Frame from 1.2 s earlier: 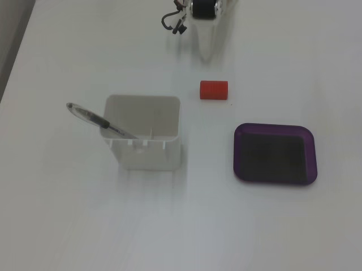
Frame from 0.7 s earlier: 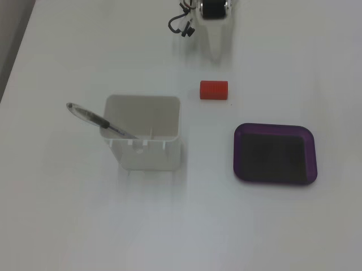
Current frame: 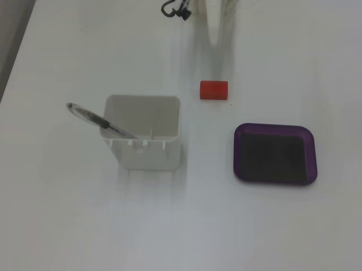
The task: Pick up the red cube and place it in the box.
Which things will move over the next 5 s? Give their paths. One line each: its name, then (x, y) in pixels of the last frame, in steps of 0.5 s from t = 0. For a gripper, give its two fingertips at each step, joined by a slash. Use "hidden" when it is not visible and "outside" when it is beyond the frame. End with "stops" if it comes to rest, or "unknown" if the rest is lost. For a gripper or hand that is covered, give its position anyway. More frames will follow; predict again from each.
red block: (214, 90) (214, 90) (214, 91) (231, 78) (259, 56) (273, 71) (276, 110) (279, 141) stops
gripper: (217, 51)/(217, 52) (215, 60)/(213, 79) (214, 82)/(212, 105) (214, 86)/(213, 93) (229, 68)/(230, 72) (282, 70)/(284, 72) (294, 126)/(295, 130) (282, 137)/(282, 141) (274, 127)/(276, 143) (284, 101)/(289, 120) (256, 37)/(260, 55)

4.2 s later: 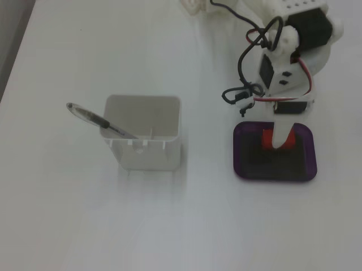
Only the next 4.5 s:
gripper: (273, 119)/(275, 138) (280, 75)/(286, 93) (232, 30)/(232, 46) (213, 36)/(211, 48) (211, 58)/(209, 65) (210, 60)/(209, 67) (210, 59)/(210, 61) stops

